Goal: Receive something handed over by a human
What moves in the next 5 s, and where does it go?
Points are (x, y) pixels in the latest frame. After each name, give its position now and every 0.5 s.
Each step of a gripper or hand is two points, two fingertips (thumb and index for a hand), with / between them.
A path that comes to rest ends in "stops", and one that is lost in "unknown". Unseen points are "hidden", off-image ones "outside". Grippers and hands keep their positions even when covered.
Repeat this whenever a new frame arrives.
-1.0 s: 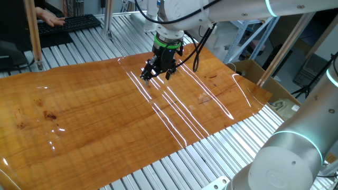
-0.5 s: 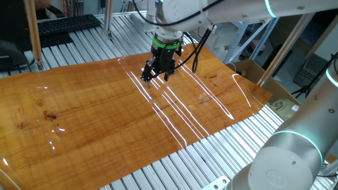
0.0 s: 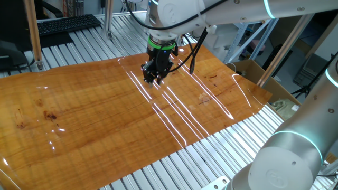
red plastic tool: hidden hidden hidden hidden (211, 169) (179, 129) (158, 106) (154, 101) (154, 102) (153, 101) (152, 98)
human hand on the right: outside outside outside outside (214, 166)/(203, 179) (178, 126)/(172, 135) (153, 104)/(150, 110) (152, 102)/(148, 107) (152, 101)/(148, 108) (152, 106)/(148, 113) (154, 124)/(148, 132)
gripper: (148, 87)/(159, 82) (153, 85)/(153, 85) (152, 86)/(152, 86) (151, 87)/(151, 87) (151, 87)/(151, 87) (149, 91)/(150, 90) (146, 97)/(152, 95) (141, 100)/(158, 97) (139, 100)/(162, 97) (145, 102)/(156, 99) (145, 98)/(154, 96)

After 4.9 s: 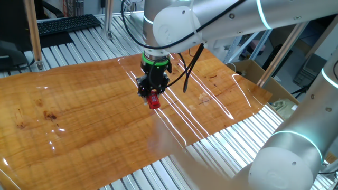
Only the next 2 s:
red plastic tool: (153, 100) (149, 92) (147, 87) (146, 89) (145, 90)
gripper: (146, 100)/(154, 98) (140, 91)/(148, 90) (139, 88)/(147, 86) (140, 91)/(147, 88) (139, 92)/(146, 90)

